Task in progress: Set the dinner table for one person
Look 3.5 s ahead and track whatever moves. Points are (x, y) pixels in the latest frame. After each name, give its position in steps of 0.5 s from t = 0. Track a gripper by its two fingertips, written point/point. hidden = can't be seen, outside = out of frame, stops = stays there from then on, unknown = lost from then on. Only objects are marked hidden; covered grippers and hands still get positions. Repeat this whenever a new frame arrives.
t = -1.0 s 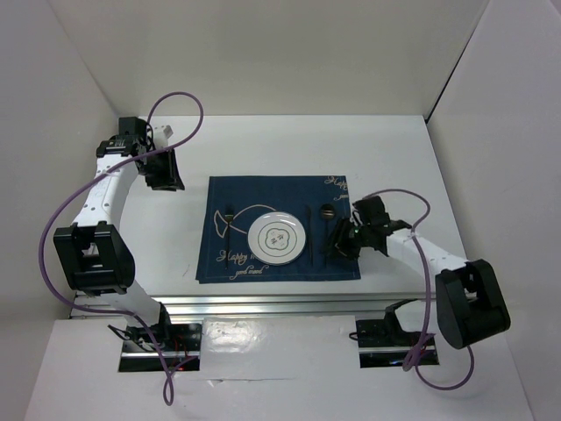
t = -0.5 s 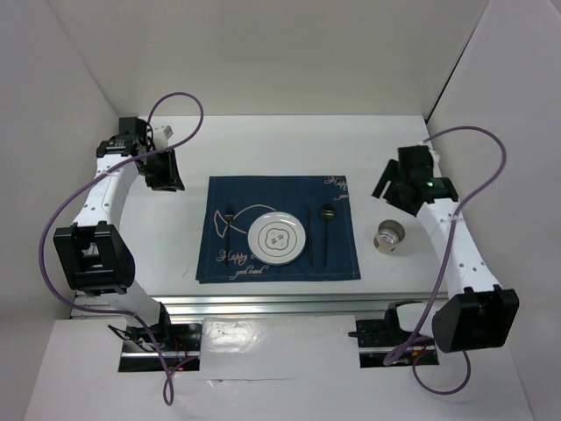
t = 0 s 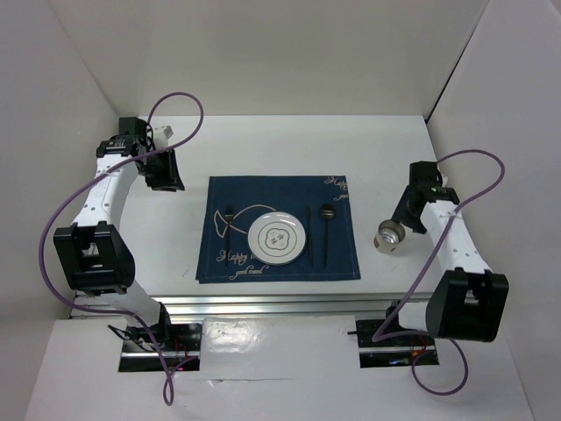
metal cup: (389, 236) (384, 227) (345, 171) (322, 173) (316, 177) (316, 183) stops
robot's left gripper: (177, 189)/(183, 188) (177, 189)/(183, 188) (175, 189)/(181, 188) (173, 189)/(179, 188) (172, 189)/(178, 189) (172, 189)/(178, 189) (170, 190)/(176, 189) (153, 166)/(159, 166)
robot's right gripper: (400, 223)/(415, 230) (396, 236)/(398, 237) (375, 168)/(377, 168) (331, 175)/(332, 176) (327, 180)/(328, 180) (320, 183)/(332, 184) (345, 163)/(375, 170) (395, 193)/(421, 211)

